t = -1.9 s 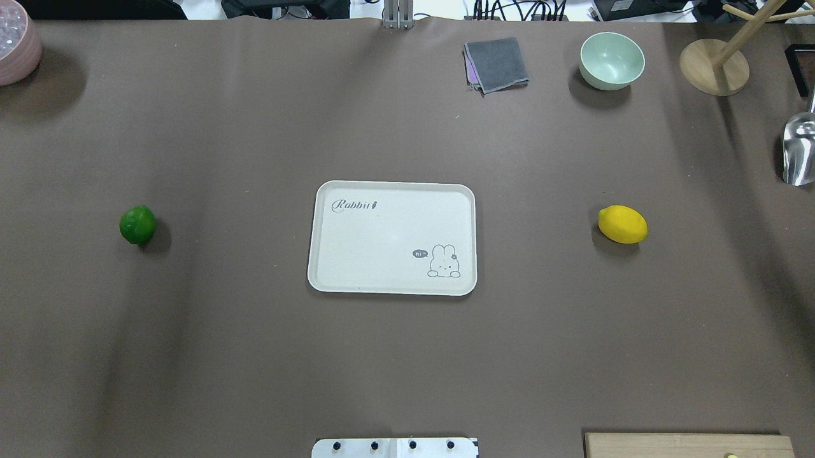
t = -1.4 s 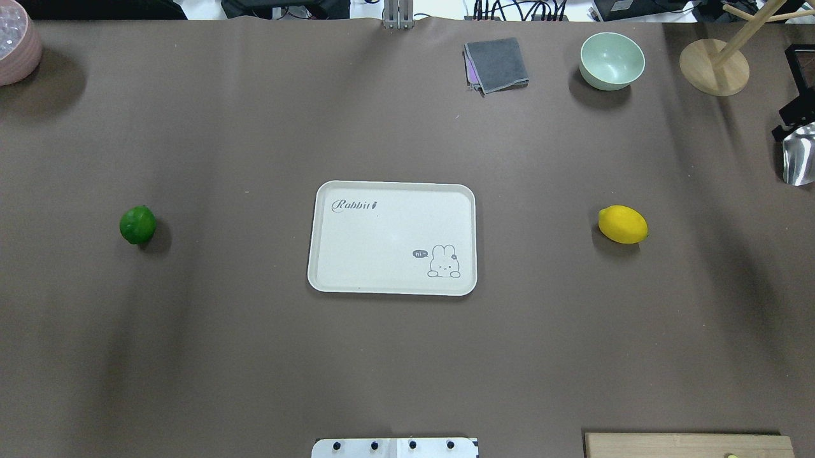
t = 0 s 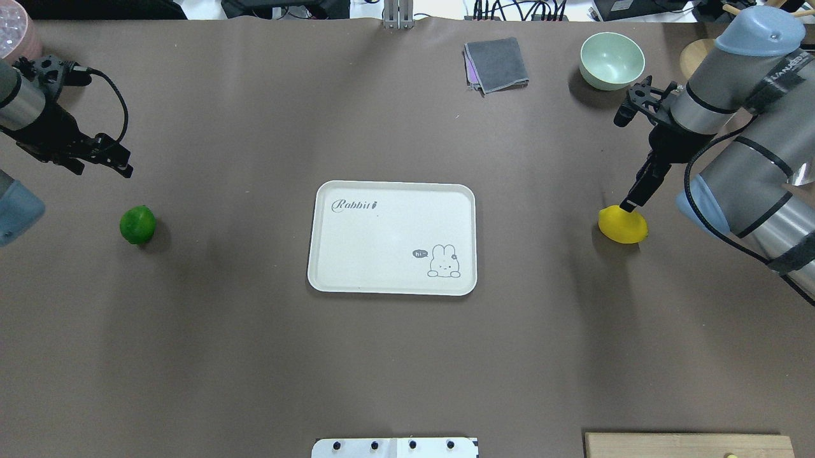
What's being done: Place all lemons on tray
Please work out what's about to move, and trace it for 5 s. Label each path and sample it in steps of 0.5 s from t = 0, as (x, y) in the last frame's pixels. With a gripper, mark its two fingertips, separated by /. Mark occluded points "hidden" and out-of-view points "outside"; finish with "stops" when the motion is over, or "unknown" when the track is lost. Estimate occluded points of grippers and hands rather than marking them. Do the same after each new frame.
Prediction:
green lime: (138, 225) (138, 225) (138, 225) (138, 226) (138, 227) (142, 227) (140, 202) (186, 168) (297, 186) (339, 209) (348, 219)
yellow lemon: (623, 224) (623, 224) (623, 224) (623, 224) (623, 224) (621, 221) (593, 201) (551, 193) (500, 214) (471, 233) (460, 231)
robot's left gripper: (83, 170)/(128, 174) (103, 184)/(146, 188) (131, 206)/(173, 209) (126, 217)/(168, 220) (117, 227)/(159, 229) (132, 237)/(157, 237) (125, 216)/(147, 215) (178, 179)/(199, 179) (286, 196)/(306, 199) (336, 220)/(357, 223) (341, 226)/(363, 228)
robot's right gripper: (625, 207)/(640, 178) (622, 222)/(636, 193) (619, 232)/(631, 203) (618, 238)/(631, 210) (619, 241)/(631, 214) (617, 235)/(627, 214) (585, 211)/(603, 197) (535, 197)/(564, 197) (484, 217)/(516, 220) (453, 241)/(485, 242) (442, 235)/(473, 234)

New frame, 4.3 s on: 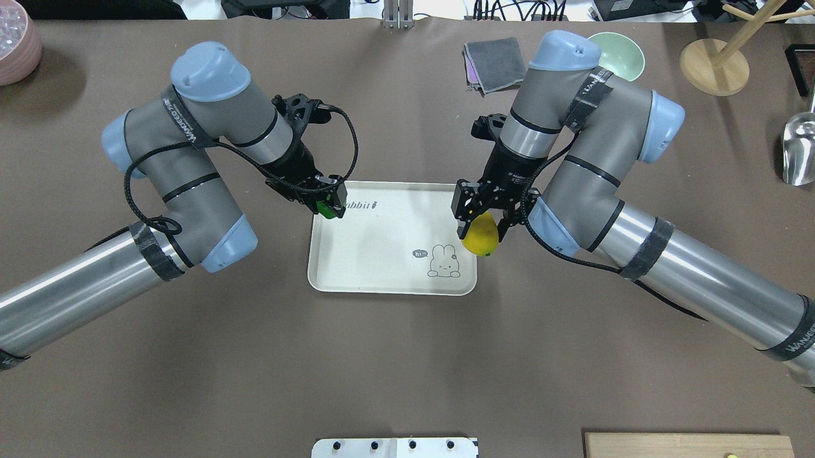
green lime: (329, 201) (348, 216) (349, 223) stops
yellow lemon: (480, 233) (462, 232) (457, 229) stops
robot's left gripper: (320, 211)/(341, 214) (341, 224)/(362, 227) (327, 222)/(364, 224) (251, 164)/(294, 158) (114, 103)/(165, 107) outside outside outside stops
robot's right gripper: (463, 236)/(495, 238) (445, 237)/(476, 236) (442, 235)/(472, 234) (444, 230)/(475, 231) (446, 208)/(489, 211) (503, 174)/(546, 182) (592, 176)/(631, 179) (708, 155)/(745, 149) (813, 140)/outside outside outside

